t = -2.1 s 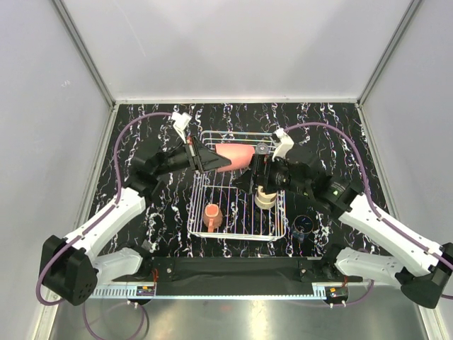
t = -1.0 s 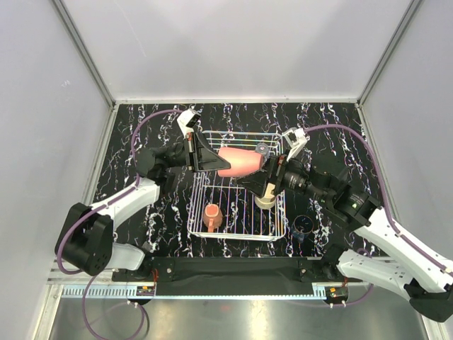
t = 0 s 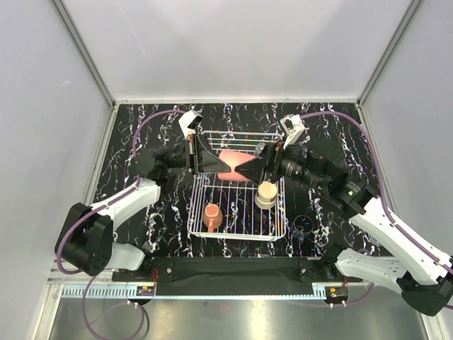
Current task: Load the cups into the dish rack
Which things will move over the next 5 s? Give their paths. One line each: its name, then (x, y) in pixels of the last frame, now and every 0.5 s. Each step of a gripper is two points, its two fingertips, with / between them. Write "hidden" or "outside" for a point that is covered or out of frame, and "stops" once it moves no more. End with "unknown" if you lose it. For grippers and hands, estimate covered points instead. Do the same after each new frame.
pink cup: (239, 166) (236, 168) (235, 168) (232, 181) (236, 189) (241, 194) stops
robot's left gripper: (231, 167)/(231, 167) (232, 166)/(227, 165) (219, 148)/(221, 153) (173, 151)/(194, 145) (160, 154)/(183, 146) (160, 154)/(183, 146) (159, 154)/(181, 146) (159, 154)/(182, 145) (160, 154)/(182, 145) (161, 151)/(182, 143) (198, 161)/(216, 164)
robot's right gripper: (236, 167)/(250, 161) (237, 168)/(249, 163) (237, 162)/(253, 160) (226, 174)/(245, 173) (228, 184)/(248, 181) (234, 191)/(252, 186) (235, 191)/(253, 185) (235, 193)/(253, 187) (231, 193)/(254, 186) (233, 178)/(259, 174) (290, 174)/(316, 181)

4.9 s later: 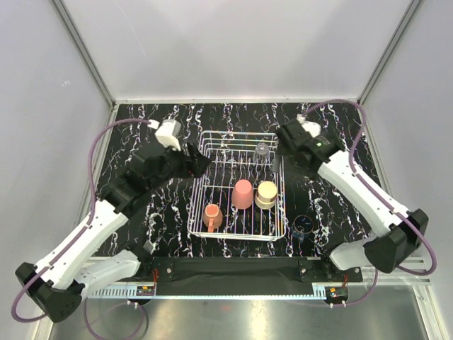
dark blue mug: (302, 227) (302, 227) (302, 227) (302, 227) (302, 227) (302, 227) (303, 227) (302, 228) (296, 203) (253, 173) (236, 150)
robot's left gripper: (191, 158)/(210, 160) (264, 188)/(277, 201) (295, 206)/(306, 220) (293, 212)/(304, 226) (295, 210)/(307, 221) (297, 214)/(307, 223) (298, 217)/(304, 224) (299, 220)/(299, 220) (294, 199)/(294, 199) (246, 162)/(247, 162) (225, 142)/(225, 142)
robot's right gripper: (280, 171)/(307, 176) (320, 180)/(341, 195) (340, 182)/(357, 201) (343, 183)/(359, 202) (342, 182)/(358, 201) (344, 177)/(360, 197) (343, 178)/(358, 197) (344, 177)/(360, 197) (333, 170)/(351, 189) (310, 159)/(321, 173) (276, 164)/(283, 173)

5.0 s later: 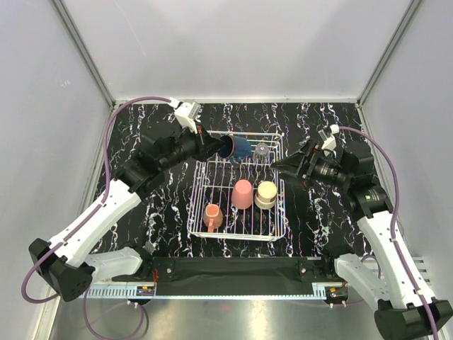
dark blue mug: (235, 148) (244, 147) (248, 151) (249, 152) (250, 153) (249, 152) (249, 152) (249, 151) (251, 147) (257, 138) (246, 132)
robot's left gripper: (224, 142)/(224, 142) (232, 140)/(232, 140) (238, 143)/(238, 143) (241, 144)/(241, 144) (241, 144)/(241, 144) (241, 144)/(241, 144) (241, 144)/(241, 144) (241, 143)/(241, 144) (233, 139)/(243, 145) (187, 132)/(210, 130) (173, 132)/(198, 127)
robot's right gripper: (272, 165)/(279, 174) (261, 160)/(266, 169) (253, 157)/(253, 163) (251, 154)/(249, 159) (252, 152)/(249, 156) (250, 152)/(247, 156) (249, 150)/(247, 155) (248, 150)/(247, 154) (251, 143)/(257, 149) (252, 134)/(267, 142) (240, 126)/(258, 132)

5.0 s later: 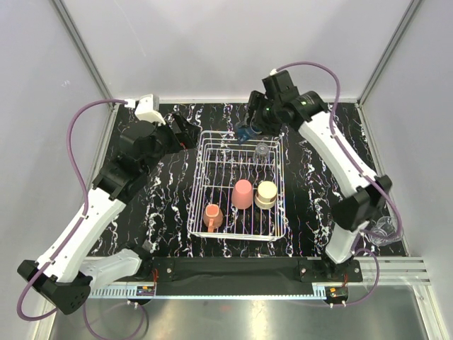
dark blue mug: (247, 132) (239, 133) (233, 140) (230, 145) (229, 148) stops
robot's left gripper: (173, 132)/(198, 127) (173, 132)/(198, 127) (177, 133)/(202, 129) (179, 133)/(203, 128) (180, 133)/(204, 129) (181, 133)/(204, 129) (181, 134)/(205, 129) (182, 133)/(206, 129) (181, 133)/(205, 129) (181, 133)/(205, 129) (187, 136)/(210, 132)
robot's right gripper: (241, 127)/(259, 133) (233, 132)/(251, 135) (225, 140)/(243, 140) (224, 144)/(241, 142) (224, 149)/(240, 146) (223, 153)/(238, 149) (222, 152)/(238, 149) (219, 153)/(240, 148) (218, 139)/(240, 137) (243, 132)/(269, 133) (310, 160)/(333, 174)

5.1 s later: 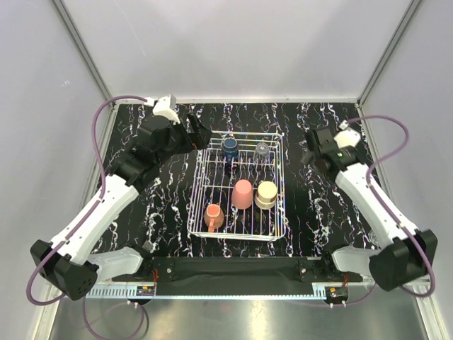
large clear tumbler: (386, 231) hidden hidden hidden hidden hidden (363, 211) (330, 177) (291, 156) (276, 150) (254, 155)
robot's left gripper: (187, 136)/(210, 132) (190, 137)/(213, 134) (192, 139)/(215, 136) (194, 140)/(217, 137) (196, 141)/(219, 138) (197, 141)/(219, 138) (199, 142)/(221, 140) (205, 140)/(226, 138) (233, 135)/(242, 141) (253, 152)/(256, 166) (251, 153)/(255, 169)
robot's right gripper: (313, 163)/(335, 177) (337, 175)/(353, 193) (373, 192)/(384, 213) (375, 200)/(387, 223) (377, 206)/(384, 226) (377, 215)/(378, 220) (372, 214)/(372, 214) (337, 170)/(337, 170) (294, 150)/(294, 150) (286, 144)/(286, 144) (264, 152)/(264, 152)

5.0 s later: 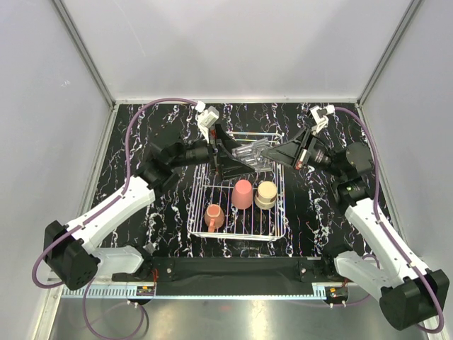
large clear tumbler: (253, 155) (252, 154) (251, 152) (250, 150) (252, 149) (260, 163) hidden hidden hidden (260, 220) (260, 220)
robot's left gripper: (251, 153)/(255, 169) (249, 152)/(254, 166) (246, 149)/(250, 160) (244, 149)/(249, 160) (242, 142)/(253, 150) (246, 169)/(263, 179) (254, 188)/(268, 205) (252, 197)/(265, 214) (252, 206)/(265, 224) (252, 210)/(263, 228) (251, 213)/(262, 231)
robot's right gripper: (262, 152)/(262, 152) (262, 149)/(262, 149) (262, 148)/(262, 148) (260, 149)/(260, 148) (278, 138)/(293, 147) (314, 156)/(334, 170) (316, 159)/(337, 172) (314, 159)/(335, 172) (305, 156)/(325, 168) stops

